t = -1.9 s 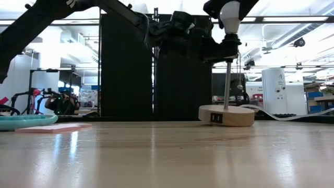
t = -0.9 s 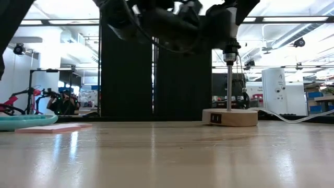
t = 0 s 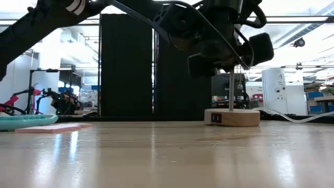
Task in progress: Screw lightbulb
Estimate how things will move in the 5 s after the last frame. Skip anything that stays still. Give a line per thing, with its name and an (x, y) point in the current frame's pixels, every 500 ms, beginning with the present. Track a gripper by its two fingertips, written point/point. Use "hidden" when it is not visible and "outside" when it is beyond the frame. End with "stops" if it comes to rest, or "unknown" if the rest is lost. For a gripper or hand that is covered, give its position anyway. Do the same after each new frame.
lamp with round wooden base: (232, 86) (232, 86) (231, 86) (232, 86) (236, 82) (228, 64) (219, 47) (204, 44) (206, 56) (232, 46) (245, 75)
robot's left gripper: (221, 66)/(242, 61) (220, 64)/(240, 59) (222, 60)/(242, 55) (228, 59)/(238, 56) (242, 51)/(254, 49) (248, 25)/(255, 17) (248, 9)/outside (238, 2)/outside (236, 22)/(234, 9) (255, 7)/outside (254, 44)/(262, 37)
robot's right gripper: (239, 26)/(224, 33) (238, 25)/(224, 33) (239, 26)/(224, 33) (238, 26)/(223, 33) (249, 19)/(232, 26) outside outside outside outside (241, 10)/(231, 18) (253, 57)/(247, 63)

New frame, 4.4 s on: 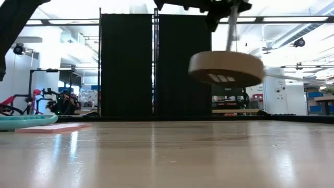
lamp with round wooden base: (229, 39) (244, 74) (246, 83) stops
white light bulb: hidden (248, 56) (258, 80) (263, 91) (268, 103) (273, 112) (276, 113) (276, 113) (272, 113) (272, 113) (275, 113)
robot's left gripper: (250, 4)/outside (255, 38)/(262, 31) (255, 50)/(264, 43) (256, 50)/(264, 43) (255, 51)/(264, 45) (253, 60)/(263, 54) (235, 69)/(246, 68) (205, 50)/(213, 44) outside outside outside
robot's right gripper: (240, 0)/(229, 9) (249, 48)/(242, 55) (261, 81)/(255, 86) (272, 104)/(266, 107) (280, 112)/(273, 115) (279, 115)/(271, 116) (264, 86)/(260, 90) (238, 13)/(232, 26) outside outside outside

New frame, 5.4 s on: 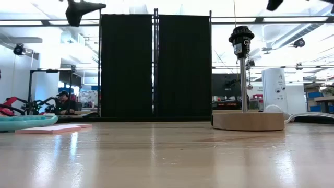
robot's left gripper: (112, 0)/outside (116, 8)/outside (119, 16)/outside (108, 15)/outside (105, 26)/(101, 7) (106, 30)/(102, 11) (107, 20)/(103, 0) (97, 27)/(91, 7) (93, 26)/(86, 6) (90, 16)/outside (92, 25)/(87, 8)
robot's right gripper: outside outside/(261, 3) outside/(258, 13) outside/(262, 10) outside/(261, 11) (276, 26)/(262, 51) outside/(275, 11) outside outside/(273, 2) outside/(268, 14) (290, 16)/(265, 33)

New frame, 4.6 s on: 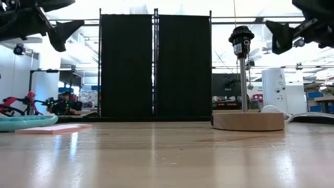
robot's left gripper: (90, 15)/outside (93, 27)/(87, 9) (93, 24)/(84, 6) (96, 34)/(89, 16) (96, 33)/(88, 15) (99, 41)/(92, 25) (101, 48)/(95, 33) (99, 42)/(94, 29) (95, 53)/(87, 38) (91, 49)/(79, 34) (91, 56)/(80, 42)
robot's right gripper: (293, 0)/(267, 20) (289, 7)/(265, 23) (282, 9)/(262, 24) (281, 12)/(261, 31) (281, 17)/(261, 34) (280, 26)/(261, 44) (280, 26)/(261, 43) (296, 16)/(268, 37) (308, 9)/(275, 32) stops

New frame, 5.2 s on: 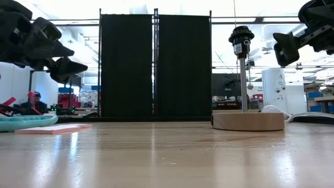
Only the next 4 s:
robot's left gripper: (92, 61)/(80, 48) (91, 75)/(80, 64) (89, 86)/(78, 77) (87, 91)/(76, 83) (86, 94)/(75, 87) stops

